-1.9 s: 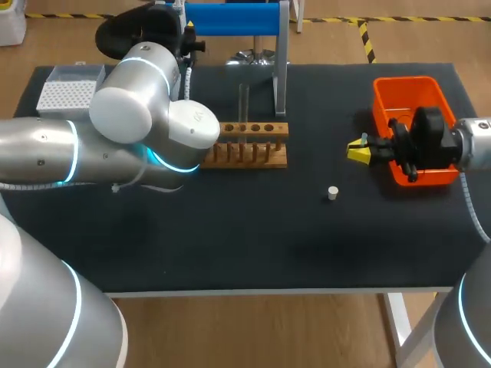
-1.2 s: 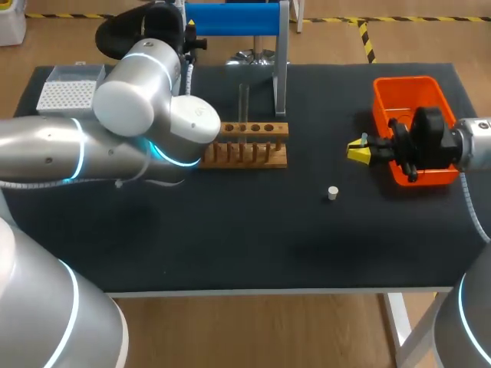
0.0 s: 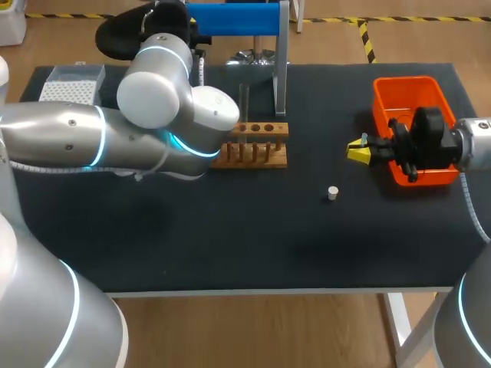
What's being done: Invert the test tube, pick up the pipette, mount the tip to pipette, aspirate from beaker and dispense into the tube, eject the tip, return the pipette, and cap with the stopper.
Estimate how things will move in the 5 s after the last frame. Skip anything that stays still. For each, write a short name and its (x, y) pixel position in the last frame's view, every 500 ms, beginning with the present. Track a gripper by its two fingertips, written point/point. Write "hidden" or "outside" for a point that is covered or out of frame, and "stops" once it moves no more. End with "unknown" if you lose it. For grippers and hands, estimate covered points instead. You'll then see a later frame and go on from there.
white and blue pipette: (181, 37) (181, 37) (181, 37) (181, 37) (181, 36) (182, 34) (184, 24) (187, 19) (184, 15) (180, 11) (188, 16)
robot's left gripper: (175, 20)/(190, 20) (174, 19)/(188, 20) (173, 18)/(187, 18) (173, 18)/(187, 18) (174, 18)/(186, 18) (175, 15)/(185, 15) (180, 2)/(190, 3) outside outside outside outside/(201, 3)

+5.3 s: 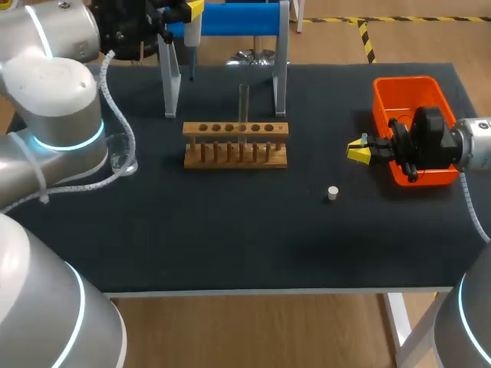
white and blue pipette: (193, 18) (197, 18) (193, 15) (226, 16) (248, 23) (248, 38) (242, 40) stops
robot's left gripper: outside/(202, 1) outside outside outside outside (254, 7)/(254, 14) (250, 10)/(250, 17) stops

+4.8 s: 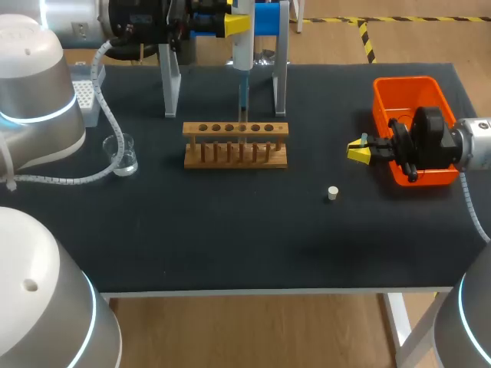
translucent blue pipette tip: (362, 143) (360, 143) (331, 140) (302, 136) (273, 133) (259, 130) (247, 127) (245, 128) (244, 126) stops
robot's right gripper: (346, 152)/(345, 150) (343, 153)/(343, 151) (307, 149)/(306, 148) (275, 145)/(275, 143) (257, 141)/(257, 139) (238, 138)/(238, 136) (230, 137)/(230, 135) (229, 137)/(228, 135) (229, 136)/(228, 134) (228, 134)/(228, 132) (228, 132)/(227, 130)

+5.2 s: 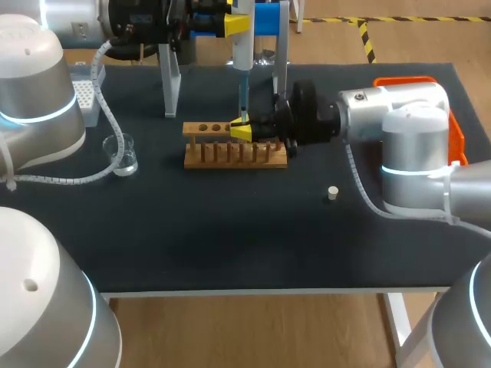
robot's right gripper: (228, 131)/(227, 129) (227, 128)/(227, 126) (227, 127)/(227, 125) (227, 125)/(227, 123) (227, 125)/(227, 123) (227, 125)/(227, 122) (227, 119)/(226, 117) (231, 132)/(227, 117) (259, 162)/(251, 132) (284, 170)/(276, 139) (285, 170)/(277, 139)

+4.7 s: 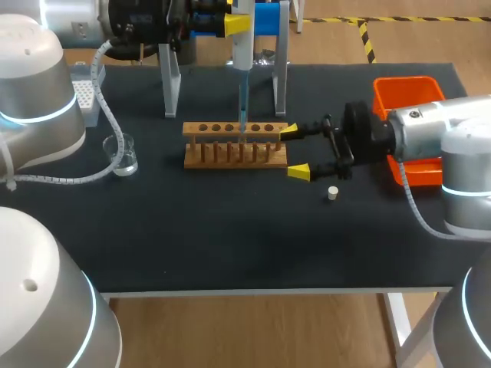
white and blue pipette: (243, 40) (241, 40) (183, 46) (124, 59) (95, 66) (91, 66) (92, 62) stops
translucent blue pipette tip: (243, 122) (241, 121) (187, 122) (137, 130) (114, 134) (111, 134) (111, 131) stops
robot's left gripper: (251, 9)/(251, 17) (249, 9)/(249, 18) (188, 17)/(189, 26) (122, 29)/(124, 38) (86, 39)/(89, 47) (89, 38)/(91, 45) (89, 33)/(91, 41) stops
robot's right gripper: (285, 170)/(277, 139) (285, 170)/(277, 139) (285, 170)/(277, 139) (285, 170)/(277, 139) (285, 170)/(277, 139) (285, 170)/(277, 139) (285, 170)/(277, 139) (285, 170)/(277, 139) (285, 170)/(277, 139) (260, 174)/(257, 142) (215, 181)/(222, 147)

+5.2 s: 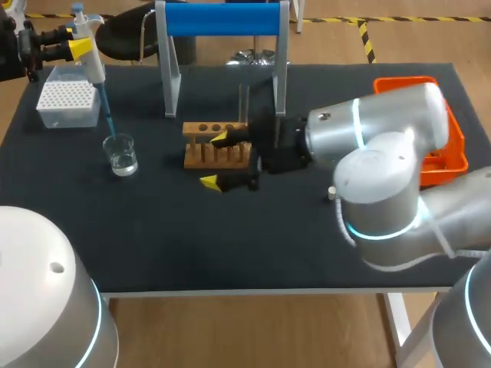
white and blue pipette: (93, 61) (93, 61) (93, 61) (93, 61) (93, 61) (93, 61) (93, 71) (94, 77) (98, 82) (101, 88) (103, 91)
translucent blue pipette tip: (112, 129) (112, 129) (112, 129) (112, 129) (112, 129) (112, 129) (114, 136) (114, 139) (116, 143) (119, 146) (120, 149)
robot's left gripper: (89, 32)/(91, 39) (89, 32)/(91, 39) (89, 32)/(91, 39) (89, 32)/(91, 39) (89, 32)/(91, 39) (89, 33)/(91, 40) (89, 44)/(90, 51) (89, 51)/(91, 58) (96, 58)/(98, 65) (98, 64)/(99, 71) (100, 69)/(100, 75)
robot's right gripper: (200, 181)/(209, 147) (171, 180)/(183, 147) (151, 175)/(166, 143) (148, 178)/(164, 148) stops

